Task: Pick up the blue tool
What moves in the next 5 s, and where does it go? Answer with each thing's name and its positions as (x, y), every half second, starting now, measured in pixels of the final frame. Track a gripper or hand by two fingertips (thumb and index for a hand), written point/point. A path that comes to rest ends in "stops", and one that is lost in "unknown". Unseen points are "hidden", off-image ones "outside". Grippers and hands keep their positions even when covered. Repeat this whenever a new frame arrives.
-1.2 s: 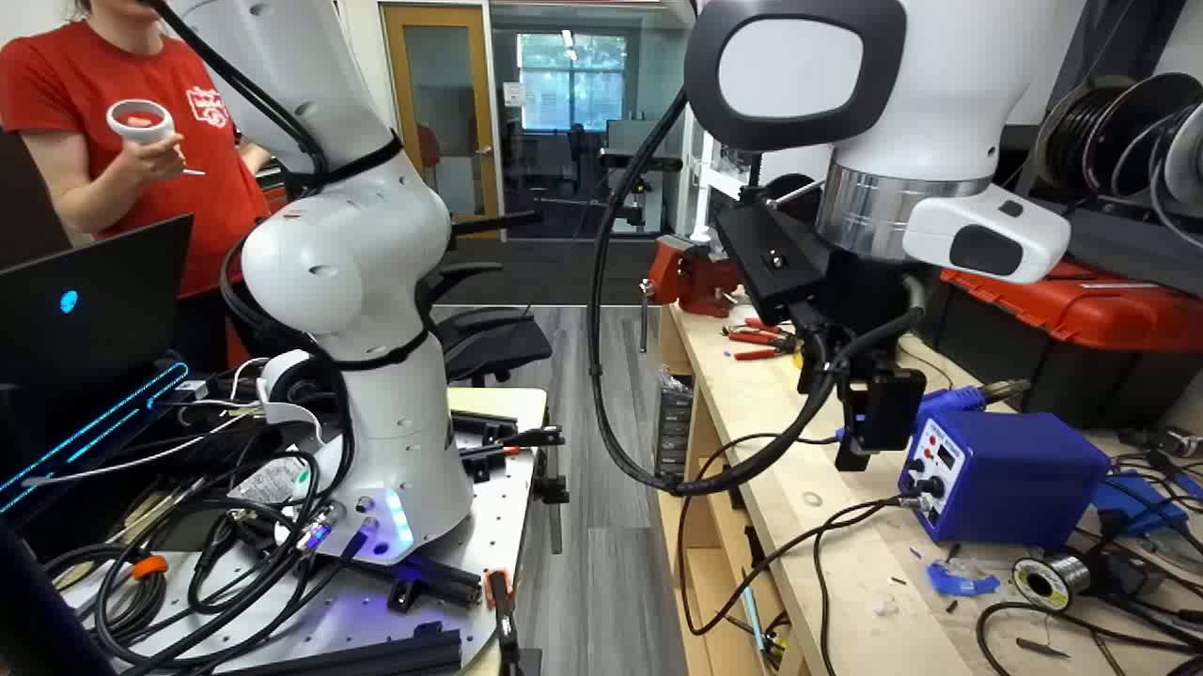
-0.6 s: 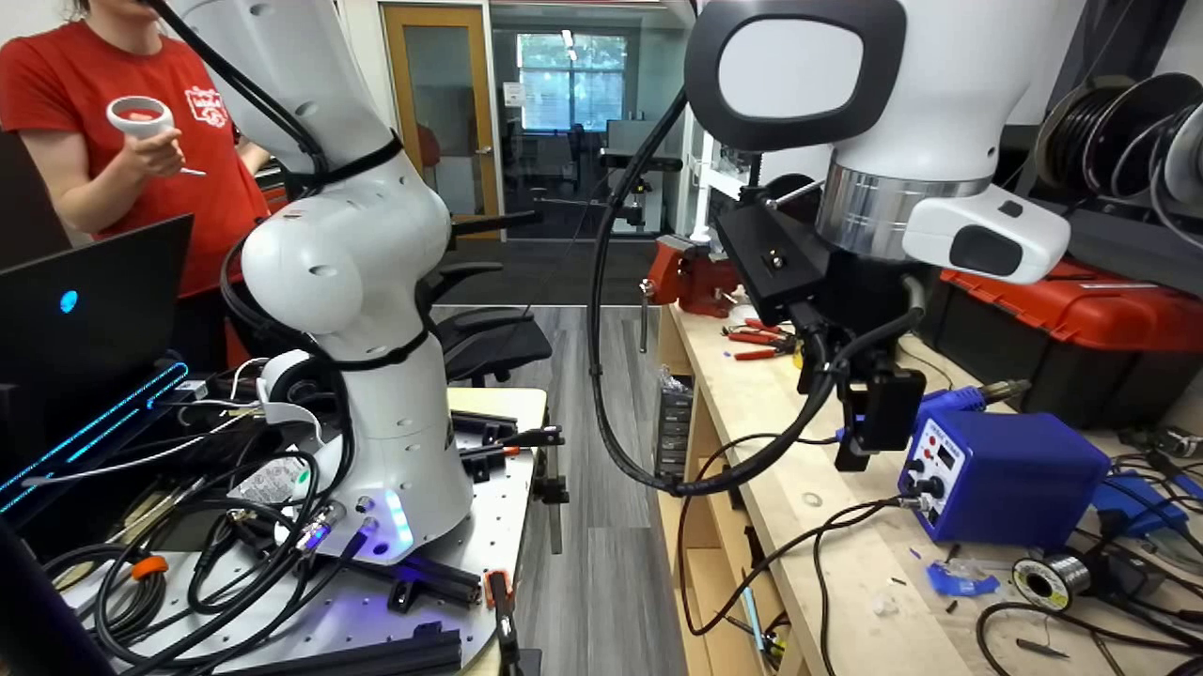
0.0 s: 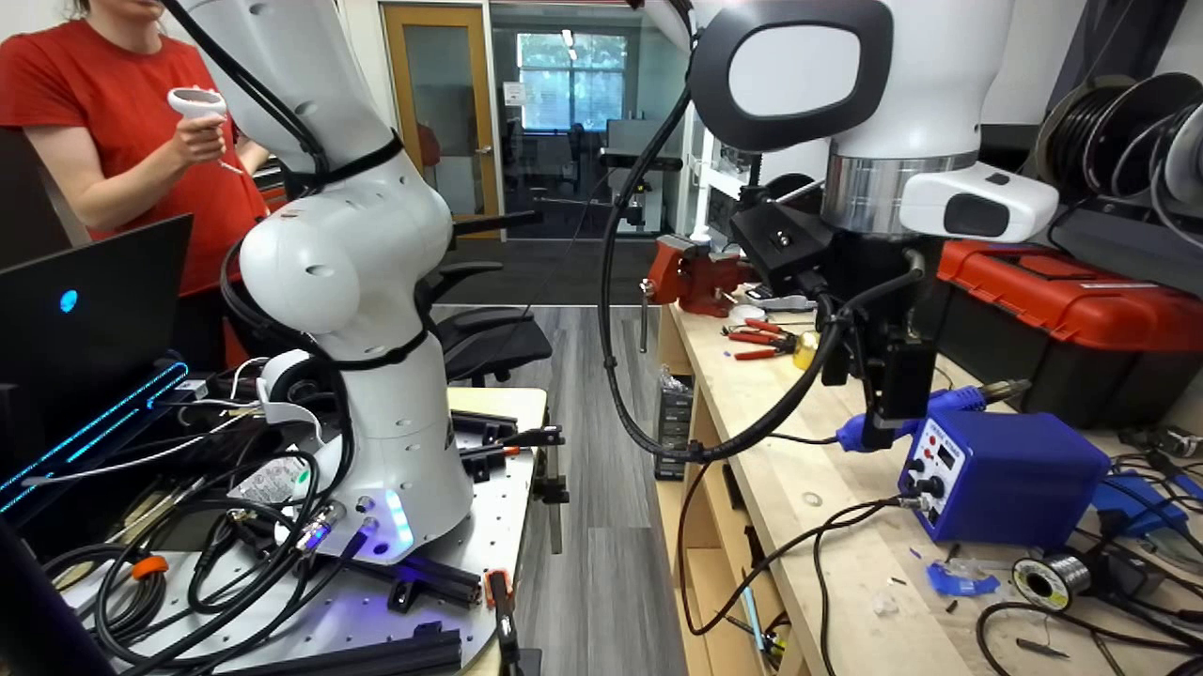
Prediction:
white VR controller: (199, 115) (226, 110) (203, 112) (168, 117) (132, 121) (158, 128) (194, 135) (208, 144) (222, 152) (229, 163) (227, 171)
human hand on the left: (197, 111)/(226, 118) (224, 109)/(251, 121) (203, 111)/(231, 122) (169, 114)/(200, 121) (136, 116)/(170, 120) (162, 123)/(194, 126) (197, 130)/(227, 133) (211, 138)/(241, 142) (224, 146)/(254, 150) (229, 157)/(261, 161) (227, 163)/(259, 169)
gripper: (875, 446)/(835, 389) (858, 430)/(831, 387) (837, 416)/(816, 380) (848, 411)/(822, 376) (849, 411)/(821, 376) (847, 411)/(820, 376) (851, 409)/(823, 376) (868, 412)/(837, 379) (888, 418)/(857, 384) (902, 426)/(870, 391) (905, 439)/(874, 402)

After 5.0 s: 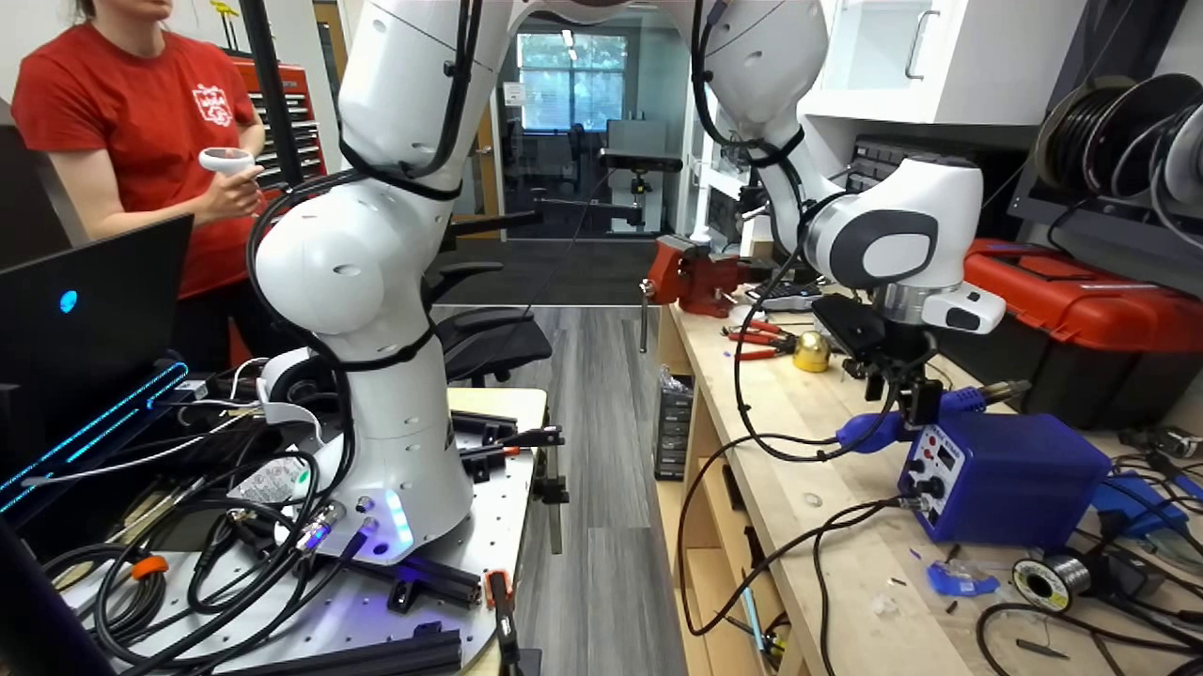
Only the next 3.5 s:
blue hot air gun: (923, 413) (922, 412) (922, 410) (928, 401) (936, 380) (923, 365) (847, 383) (810, 399)
white VR controller: (227, 171) (226, 168) (217, 161) (201, 146) (185, 123) (190, 109) (218, 132) (217, 136)
human hand on the left: (227, 163)/(259, 169) (226, 160)/(257, 166) (217, 154)/(246, 161) (200, 141)/(228, 146) (187, 118)/(212, 121) (193, 106)/(216, 109) (220, 127)/(245, 134) (219, 130)/(247, 136)
gripper: (905, 439)/(874, 402) (904, 443)/(875, 404) (896, 436)/(879, 413) (895, 435)/(882, 416) (905, 417)/(891, 399) (916, 371)/(900, 355) (856, 361)/(841, 347) (832, 398)/(818, 383)

